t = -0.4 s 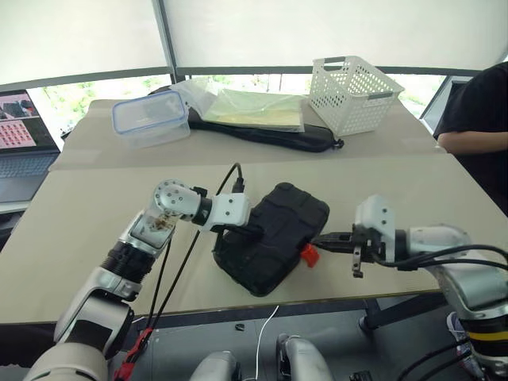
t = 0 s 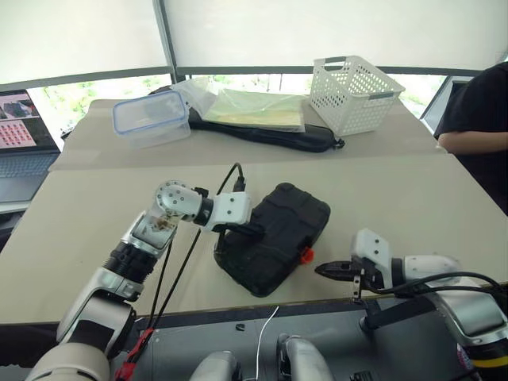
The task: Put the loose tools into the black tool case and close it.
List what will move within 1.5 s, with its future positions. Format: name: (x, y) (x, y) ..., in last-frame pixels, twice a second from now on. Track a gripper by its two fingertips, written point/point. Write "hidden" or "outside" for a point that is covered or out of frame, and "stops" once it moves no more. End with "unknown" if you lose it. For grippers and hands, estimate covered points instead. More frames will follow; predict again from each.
left gripper: (264, 229)/(263, 233) (269, 227)/(267, 231) (277, 229)/(275, 233) (280, 230)/(278, 234)
right gripper: (315, 269)/(316, 271) (310, 261)/(311, 265) (308, 236)/(308, 239) (317, 246)/(318, 248)

